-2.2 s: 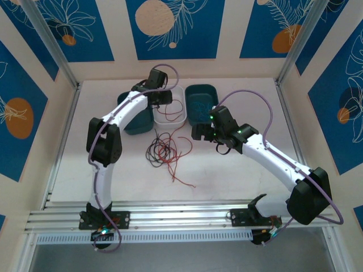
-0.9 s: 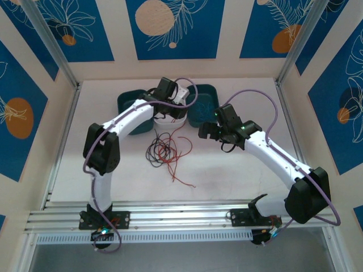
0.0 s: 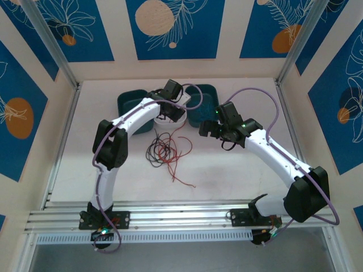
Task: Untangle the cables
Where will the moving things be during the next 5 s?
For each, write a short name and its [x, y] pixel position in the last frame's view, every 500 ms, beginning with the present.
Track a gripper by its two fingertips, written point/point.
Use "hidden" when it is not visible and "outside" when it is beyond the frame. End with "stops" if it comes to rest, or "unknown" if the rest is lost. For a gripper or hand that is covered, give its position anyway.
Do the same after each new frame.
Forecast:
red cable: [180, 160] [180, 160] [180, 160] [180, 160] [180, 160] [180, 160] [180, 160] [180, 160] [180, 161] [180, 155] [180, 132]
robot's left gripper: [177, 115]/[178, 115] [172, 111]/[172, 111] [174, 114]/[174, 114] [172, 111]/[178, 116] [168, 100]/[181, 108] [147, 111]/[167, 114] [127, 137]/[147, 134] [120, 141]/[140, 137] [120, 142]/[141, 137] [132, 139]/[151, 137] [135, 141]/[154, 139]
robot's right gripper: [205, 130]/[225, 133] [205, 130]/[225, 133] [205, 130]/[225, 134] [204, 130]/[224, 134] [203, 130]/[223, 133] [190, 141]/[205, 141] [186, 143]/[197, 142] [188, 144]/[196, 142] [192, 144]/[192, 143] [196, 127]/[196, 127] [196, 107]/[196, 107]

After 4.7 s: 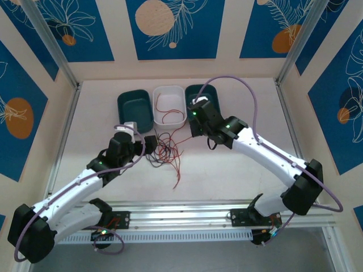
red cable: [181, 151] [180, 120] [173, 97] [171, 92] [172, 99] [172, 109] [172, 114] stops
robot's left gripper: [135, 139]/[153, 137] [135, 142]/[154, 141] [133, 143]/[151, 141] [132, 149]/[150, 147] [131, 150]/[149, 148] [131, 151]/[149, 148] stops
robot's right gripper: [198, 121]/[199, 121] [194, 96]/[194, 96] [185, 63]/[185, 63] [174, 48]/[174, 48] [178, 73]/[178, 73] [177, 98]/[177, 98] [176, 111]/[177, 111] [174, 111]/[180, 108] [171, 101]/[181, 96] [180, 103]/[192, 100] [180, 117]/[192, 117]

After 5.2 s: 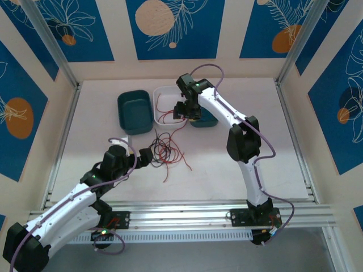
robot's left gripper: [132, 153]/[150, 150] [132, 154]/[150, 151] [132, 154]/[149, 151] [132, 154]/[149, 151] [132, 155]/[149, 152] [131, 156]/[149, 153] [134, 155]/[151, 153] [150, 151]/[161, 150] [159, 147]/[165, 147] [164, 148]/[164, 148] [170, 134]/[170, 134]
robot's right gripper: [179, 119]/[190, 119] [176, 119]/[186, 120] [176, 120]/[183, 121] [172, 115]/[178, 115] [174, 110]/[178, 110] [168, 104]/[175, 102] [173, 108]/[183, 106] [191, 140]/[202, 138] [188, 140]/[204, 138] [191, 136]/[211, 135] [194, 130]/[215, 131]

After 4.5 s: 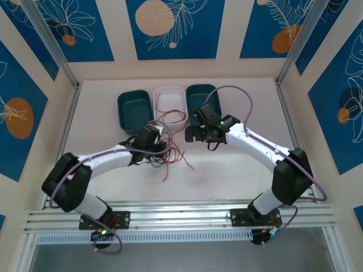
red cable: [170, 148] [175, 144] [179, 141] [181, 136] [179, 129] [176, 123] [172, 119] [171, 106] [170, 94] [166, 75] [163, 72]
red cable: [172, 153] [176, 151] [179, 148] [183, 144] [185, 139] [192, 137] [202, 137] [195, 146] [187, 155] [182, 161] [182, 161]
robot's left gripper: [164, 148]/[164, 148] [170, 134]/[170, 134] [176, 132]/[176, 132] [182, 131]/[182, 131] [178, 126]/[179, 126] [167, 123]/[168, 123] [154, 112]/[154, 112] [146, 98]/[146, 98] [148, 80]/[148, 80] [161, 52]/[161, 52] [158, 51]/[158, 51]
robot's right gripper: [191, 136]/[211, 135] [194, 130]/[215, 131] [184, 138]/[202, 137] [178, 147]/[195, 146] [191, 148]/[199, 148] [205, 148]/[206, 149] [214, 152]/[215, 152] [220, 154]/[226, 157] [213, 147]/[225, 150] [213, 140]/[232, 146] [218, 141]/[238, 147]

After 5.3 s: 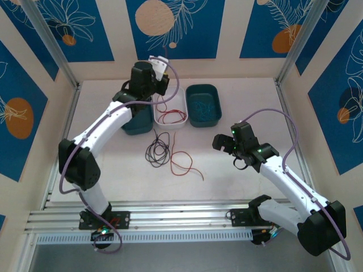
red cable: [164, 92] [166, 103] [168, 109] [171, 113] stops
robot's left gripper: [164, 74]/[164, 74] [169, 90]/[170, 90] [169, 101]/[170, 101] [173, 112]/[174, 112] [175, 107]/[178, 108] [174, 107]/[180, 108] [175, 111]/[183, 111] [175, 119]/[183, 119] [178, 116]/[184, 116] [179, 117]/[184, 118] [181, 117]/[182, 117]

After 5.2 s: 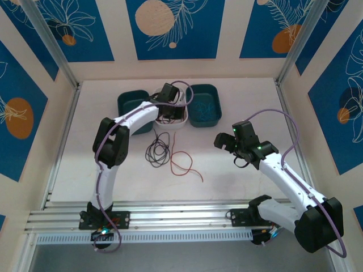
red cable: [182, 161] [182, 161] [182, 161] [182, 161] [182, 161] [182, 161] [182, 161] [182, 161] [185, 161] [190, 157] [195, 140]
robot's left gripper: [181, 115]/[181, 115] [178, 109]/[178, 109] [178, 105]/[178, 105] [173, 105]/[181, 105] [163, 102]/[181, 103] [139, 118]/[158, 115] [120, 135]/[140, 129] [118, 140]/[138, 134] [120, 141]/[139, 135] [122, 141]/[141, 135] [124, 142]/[143, 137]
robot's right gripper: [220, 141]/[239, 148] [220, 141]/[239, 148] [219, 141]/[238, 148] [218, 140]/[237, 146] [212, 142]/[231, 146] [195, 151]/[208, 151] [188, 158]/[197, 156] [189, 164]/[196, 163] [195, 164]/[195, 164] [203, 152]/[203, 152] [210, 138]/[210, 138]

